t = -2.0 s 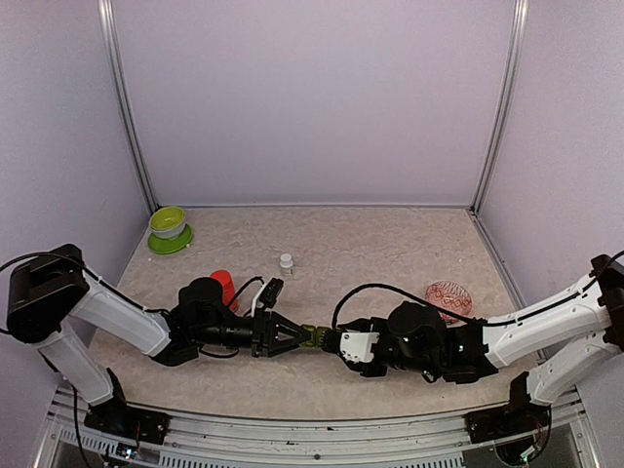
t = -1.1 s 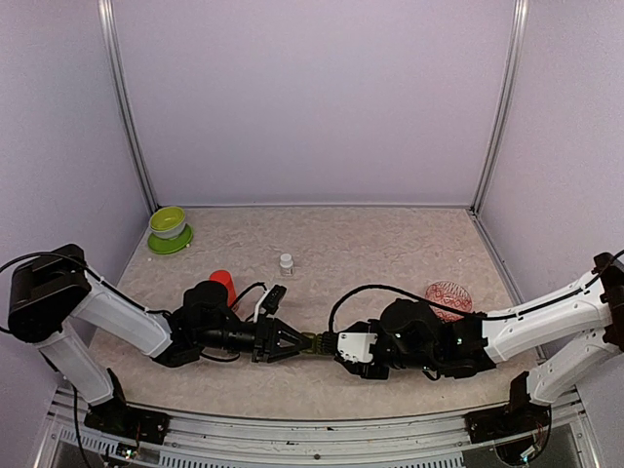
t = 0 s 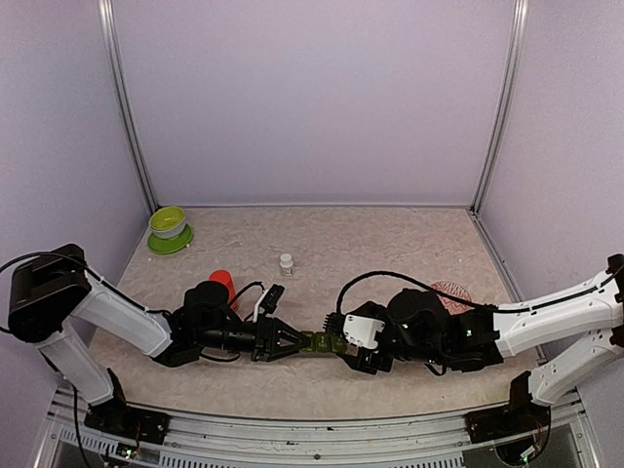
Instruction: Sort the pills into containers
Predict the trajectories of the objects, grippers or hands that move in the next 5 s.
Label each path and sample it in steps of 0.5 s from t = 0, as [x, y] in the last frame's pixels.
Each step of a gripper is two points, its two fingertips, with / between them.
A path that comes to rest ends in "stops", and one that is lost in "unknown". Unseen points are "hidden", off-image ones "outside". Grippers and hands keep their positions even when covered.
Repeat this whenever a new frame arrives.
green pill organizer: [323, 342] [324, 345] [325, 347] [328, 347] [331, 348] [333, 351] [333, 355] [333, 357] [335, 342] [332, 321] [327, 326]
robot's left gripper: [306, 346]/[310, 343] [307, 347]/[311, 344] [308, 351]/[312, 347] [312, 351]/[315, 347] [313, 352]/[316, 349] [316, 358]/[319, 355] [316, 360]/[320, 357] [315, 364]/[319, 361] [320, 346]/[324, 343] [316, 327]/[322, 322] [309, 330]/[318, 325]
robot's right gripper: [339, 352]/[349, 316] [342, 335]/[358, 297] [337, 349]/[351, 306] [339, 357]/[351, 314] [343, 344]/[361, 301] [345, 338]/[365, 297] [341, 335]/[360, 295] [343, 342]/[359, 303] [350, 312]/[379, 274] [362, 309]/[395, 275] [360, 314]/[392, 280]

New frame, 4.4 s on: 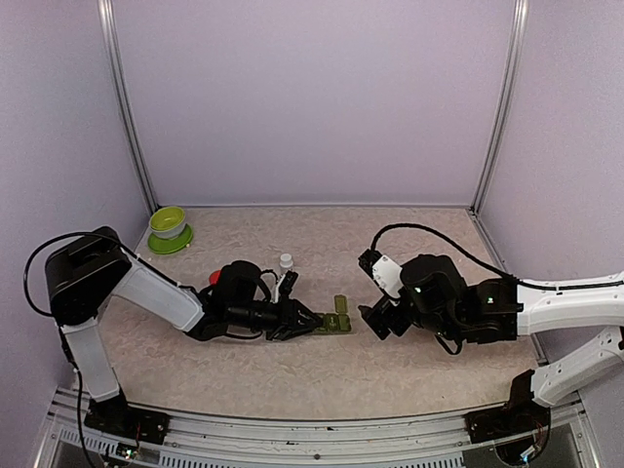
robot's left gripper: [316, 327]/[322, 323] [310, 331]/[318, 326] [301, 327]/[318, 319] [296, 319]/[315, 310] [293, 349]/[318, 339] [311, 342]/[337, 329] [304, 323]/[331, 310] [285, 268]/[317, 258] [269, 258]/[302, 257] [272, 260]/[295, 262] [282, 262]/[291, 263]
robot's right gripper: [361, 307]/[394, 273] [360, 314]/[393, 280] [358, 315]/[391, 281] [356, 318]/[388, 285] [357, 320]/[389, 287] [359, 322]/[391, 289] [359, 321]/[392, 288] [360, 320]/[393, 287] [361, 318]/[394, 286] [360, 322]/[393, 290] [358, 324]/[390, 292]

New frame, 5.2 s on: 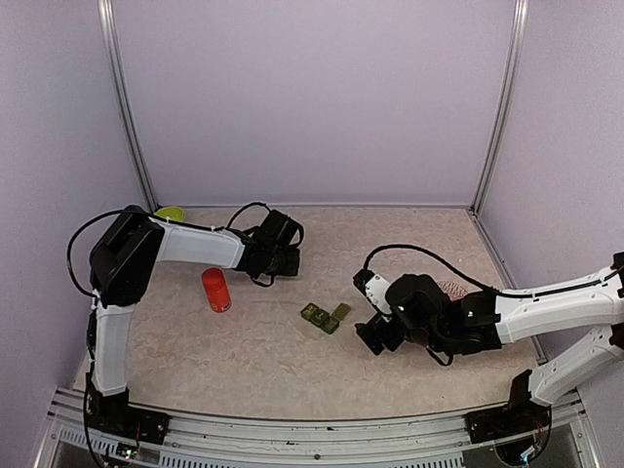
white pill bottle: hidden [298, 257] [327, 291] [344, 318] [344, 319] [344, 321] [345, 330] [345, 340] [343, 343] [340, 347] [339, 347]
white bottle cap: hidden hidden [318, 283] [333, 309] [333, 310] [334, 313] [334, 322] [334, 331] [332, 335] [329, 339] [329, 338]
robot's left gripper: [282, 262]/[291, 263] [291, 251]/[301, 252] [330, 298]/[334, 305] [340, 312]/[341, 322] [339, 312]/[341, 322] [339, 312]/[341, 323] [337, 304]/[341, 329] [330, 318]/[328, 350] [330, 326]/[327, 353] [332, 330]/[329, 350] [332, 335]/[331, 348]
robot's right gripper: [358, 326]/[389, 293] [348, 332]/[374, 294] [343, 334]/[357, 292] [340, 337]/[346, 310] [340, 338]/[344, 314] [339, 335]/[342, 320] [340, 336]/[343, 320] [344, 355]/[343, 339] [339, 364]/[337, 349] stops

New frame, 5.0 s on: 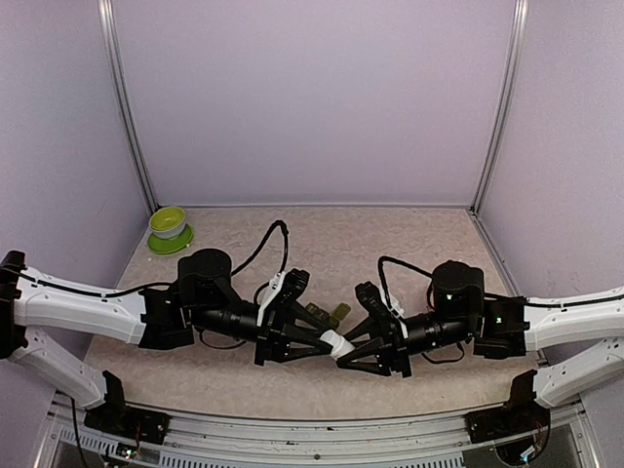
white pill bottle: [339, 347] [347, 324] [347, 310] [355, 310] [353, 313] [351, 314] [349, 314] [348, 314] [346, 326] [342, 334] [336, 337]
white bottle cap: [329, 338] [336, 314] [336, 300] [341, 299] [339, 304] [337, 305] [335, 306] [333, 306] [330, 320] [323, 329] [318, 332]
robot's left gripper: [332, 335]/[331, 348] [338, 306]/[341, 315] [335, 298]/[339, 303] [340, 294]/[342, 302] [339, 300]/[341, 308] [335, 299]/[337, 307] [335, 299]/[337, 307] [335, 298]/[338, 310] [320, 292]/[320, 338] [329, 311]/[326, 351] [324, 314]/[322, 345]
robot's right gripper: [338, 362]/[337, 347] [342, 336]/[347, 314] [354, 335]/[365, 294] [350, 337]/[353, 300] [353, 328]/[349, 300] [344, 328]/[343, 307] [345, 326]/[344, 308] [344, 324]/[344, 311] [348, 344]/[344, 330] [342, 349]/[334, 337] [337, 350]/[330, 339]

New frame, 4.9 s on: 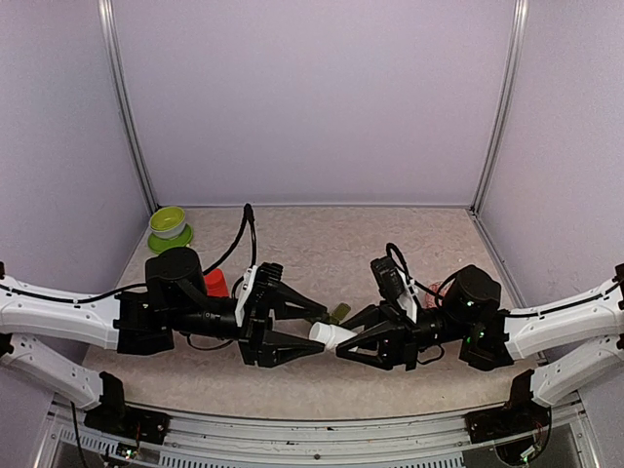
white pill bottle: [335, 338] [337, 331] [338, 323] [325, 328] [331, 314] [338, 301] [341, 301] [340, 307] [340, 305] [328, 310] [328, 305]
white bottle cap: [318, 333] [319, 324] [321, 315] [308, 321] [316, 305] [325, 292] [327, 292] [325, 297] [325, 295] [313, 301] [314, 294]
robot's left gripper: [326, 312]/[323, 347] [325, 318]/[324, 334] [327, 295]/[335, 317] [332, 283]/[345, 312] [334, 285]/[342, 311] [332, 284]/[341, 306] [331, 284]/[340, 305] [328, 282]/[335, 296] stops
robot's right gripper: [337, 350]/[330, 339] [336, 341]/[331, 329] [338, 325]/[339, 310] [319, 343]/[320, 329] [322, 320]/[326, 309] [336, 310]/[340, 300] [340, 307]/[345, 296] [336, 316]/[340, 304] [338, 312]/[343, 299] [317, 328]/[320, 315] [325, 312]/[330, 301]

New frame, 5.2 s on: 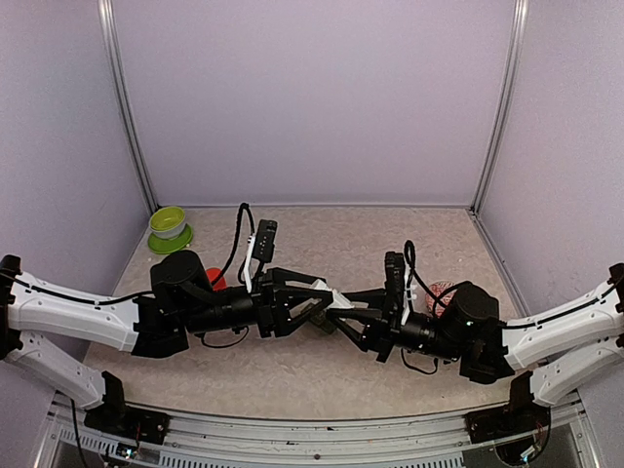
white pill bottle: [332, 299] [335, 299] [338, 300] [356, 297] [370, 300] [379, 306] [380, 309] [379, 316] [377, 322] [367, 322] [356, 321]
white bottle cap: [318, 288] [320, 288] [318, 287] [296, 287] hidden hidden hidden hidden [266, 340] stops
robot's left gripper: [325, 284]/[331, 297] [324, 286]/[330, 296] [324, 287]/[328, 293] [298, 272]/[305, 277] [266, 311]/[278, 314] [260, 326]/[274, 329] [263, 329]/[278, 332] [264, 315]/[293, 320] [274, 302]/[305, 305] [289, 297]/[317, 297] [299, 303]/[323, 303]
robot's right gripper: [329, 310]/[334, 299] [331, 309]/[336, 297] [332, 309]/[337, 298] [346, 305]/[351, 294] [368, 303]/[372, 291] [375, 317]/[377, 302] [377, 318]/[379, 302] [377, 330]/[380, 316] [372, 330]/[376, 318] [360, 333]/[366, 322] [348, 328]/[355, 319]

